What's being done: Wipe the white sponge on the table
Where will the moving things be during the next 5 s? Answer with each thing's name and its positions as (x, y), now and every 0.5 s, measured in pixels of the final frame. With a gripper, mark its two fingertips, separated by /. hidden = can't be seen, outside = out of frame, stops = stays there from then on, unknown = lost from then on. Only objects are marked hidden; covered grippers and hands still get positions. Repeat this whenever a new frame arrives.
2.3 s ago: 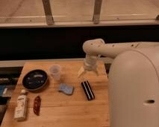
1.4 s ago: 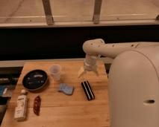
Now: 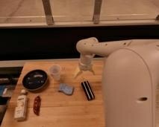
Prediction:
light blue sponge: (66, 89) (66, 89) (66, 89) (66, 89) (66, 89) (66, 89) (66, 89) (65, 89) (64, 90) (68, 89) (72, 88)
robot's right gripper: (77, 79)/(92, 75) (67, 83)/(82, 76) (64, 87)/(78, 81) (62, 89)/(76, 83) (62, 90)/(76, 84) (62, 90)/(76, 84) (61, 91)/(75, 85) (61, 93)/(74, 87) (64, 93)/(70, 90) (68, 91)/(68, 91) (75, 93)/(76, 92)

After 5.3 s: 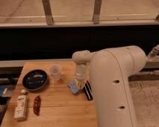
light blue sponge: (74, 87) (71, 90) (68, 92) (65, 95) (73, 93) (77, 88) (64, 86) (60, 90) (62, 97) (62, 92) (63, 86)
robot's right gripper: (79, 90)/(80, 89) (76, 82)/(77, 81) (69, 86)/(70, 86) (71, 96)/(72, 95) (83, 95)/(84, 95) (82, 90)/(83, 90) (69, 85)/(70, 85) (60, 92)/(60, 91) (68, 97)/(68, 97) (76, 91)/(77, 91) (69, 86)/(70, 86)

